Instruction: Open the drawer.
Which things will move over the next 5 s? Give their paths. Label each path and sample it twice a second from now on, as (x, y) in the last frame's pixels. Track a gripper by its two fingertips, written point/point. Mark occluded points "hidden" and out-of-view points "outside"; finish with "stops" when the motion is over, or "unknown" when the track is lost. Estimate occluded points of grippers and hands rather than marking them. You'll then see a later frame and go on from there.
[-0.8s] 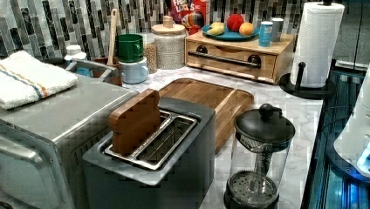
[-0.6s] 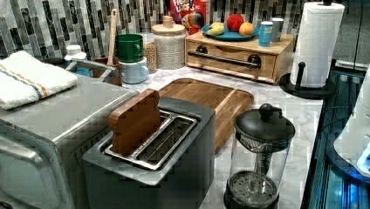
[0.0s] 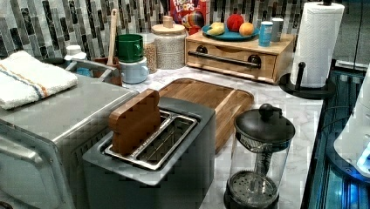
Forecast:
black robot gripper: outside outside (194, 26)/(212, 20) (206, 30)/(222, 22) (215, 39)/(229, 32) (212, 50)/(223, 41) (210, 56)/(221, 46) (211, 59)/(223, 49) (215, 66)/(226, 55) (219, 72)/(230, 61) (216, 74)/(232, 62)

